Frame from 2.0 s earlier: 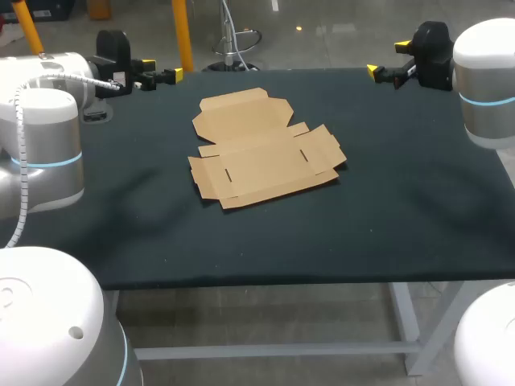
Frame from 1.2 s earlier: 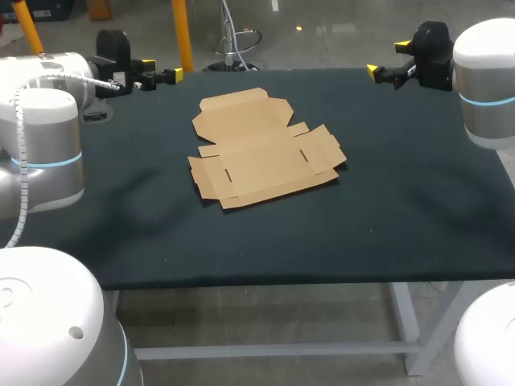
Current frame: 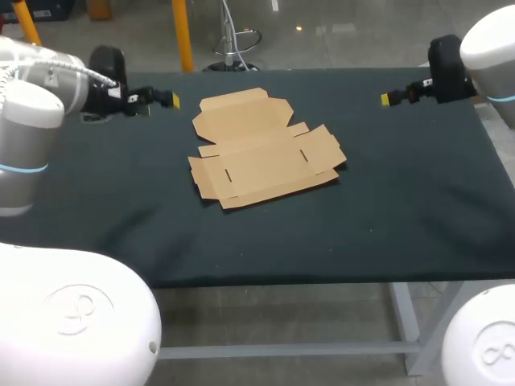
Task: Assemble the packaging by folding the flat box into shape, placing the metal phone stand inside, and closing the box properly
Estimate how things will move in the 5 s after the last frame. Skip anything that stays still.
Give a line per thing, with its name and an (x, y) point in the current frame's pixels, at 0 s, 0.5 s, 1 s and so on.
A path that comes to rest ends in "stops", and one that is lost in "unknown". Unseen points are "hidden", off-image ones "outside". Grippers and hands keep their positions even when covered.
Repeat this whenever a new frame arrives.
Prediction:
brown cardboard box: (265, 151) (265, 151) (265, 151) (265, 151) (265, 151) (265, 151) (265, 151) (266, 153) (266, 160) (265, 167) (264, 169)
robot's left gripper: (157, 106) (156, 112) (160, 111) (168, 124) (166, 132) (163, 137) (162, 140) (162, 142) (161, 145) (161, 147) (163, 149)
robot's right gripper: (403, 96) (408, 100) (404, 104) (382, 118) (359, 132) (346, 141) (334, 145) (334, 146) (337, 155) (338, 173) (345, 175)

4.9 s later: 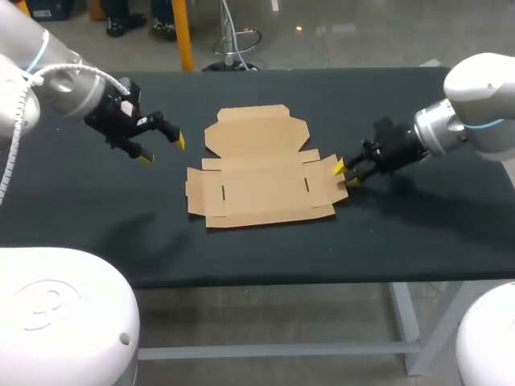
brown cardboard box: (264, 169) (264, 169) (264, 172) (264, 181) (264, 187) stops
robot's right gripper: (344, 176) (345, 169) (334, 164) (335, 172) (335, 183) (335, 186) (334, 187) (343, 179) (376, 150) (379, 141) (377, 147)

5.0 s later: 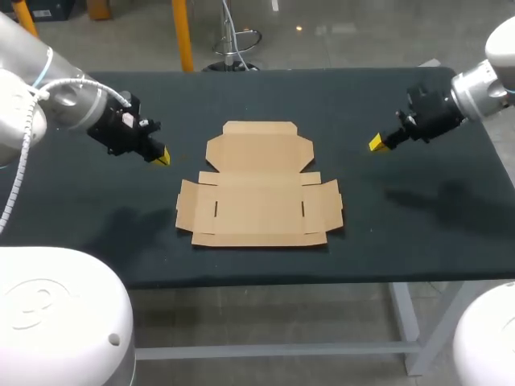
robot's left gripper: (163, 159) (174, 158) (180, 162) (186, 167) (187, 170) (188, 173) (190, 174) (190, 176) (191, 176) (192, 178) (196, 177)
robot's right gripper: (377, 147) (365, 155) (349, 161) (340, 169) (338, 175) (334, 175) (331, 176) (327, 177) (324, 176) (321, 174) (320, 174)

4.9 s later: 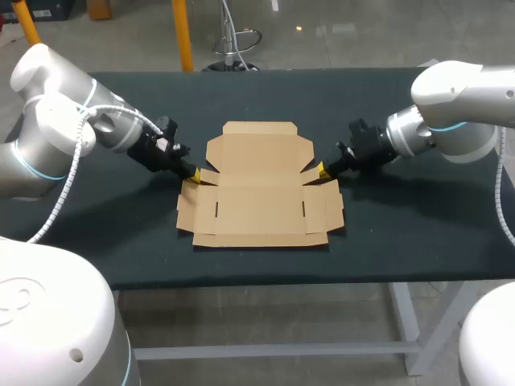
robot's left gripper: (195, 178) (198, 176) (203, 175) (210, 173) (216, 174) (219, 174) (221, 174) (225, 176) (224, 179) (225, 179) (218, 173)
robot's right gripper: (320, 175) (317, 171) (313, 170) (313, 170) (309, 171) (305, 171) (302, 172) (299, 173) (297, 177) (296, 177) (307, 174)

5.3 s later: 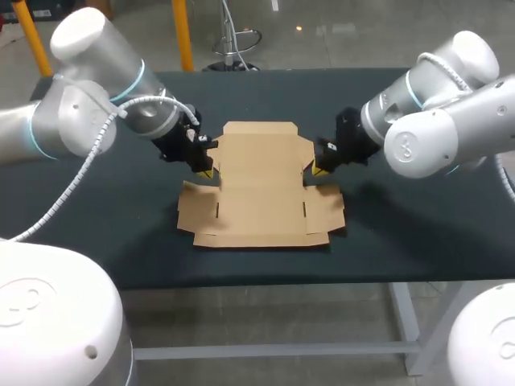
robot's left gripper: (208, 171) (197, 176) (187, 184) (181, 209) (173, 231) (170, 241) (169, 244) (174, 244) stops
robot's right gripper: (318, 171) (333, 175) (352, 184) (364, 204) (362, 223) (359, 234) (359, 235) (348, 239) (343, 241) (336, 241) (331, 242)

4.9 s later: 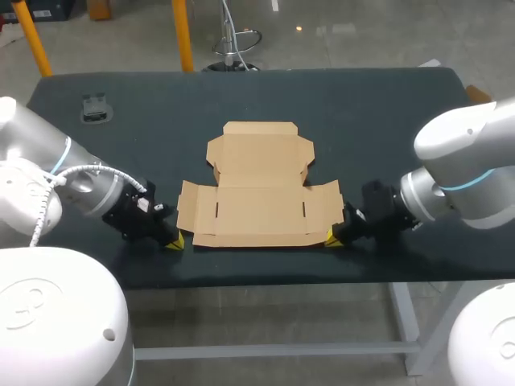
robot's left gripper: (177, 243) (178, 242) (186, 239) (191, 241) (195, 237) (200, 234) (206, 234) (210, 235) (214, 236) (218, 238) (222, 239)
robot's right gripper: (332, 242) (330, 242) (330, 241) (329, 239) (327, 236) (324, 232) (321, 229) (319, 231) (316, 231) (314, 233) (308, 235)

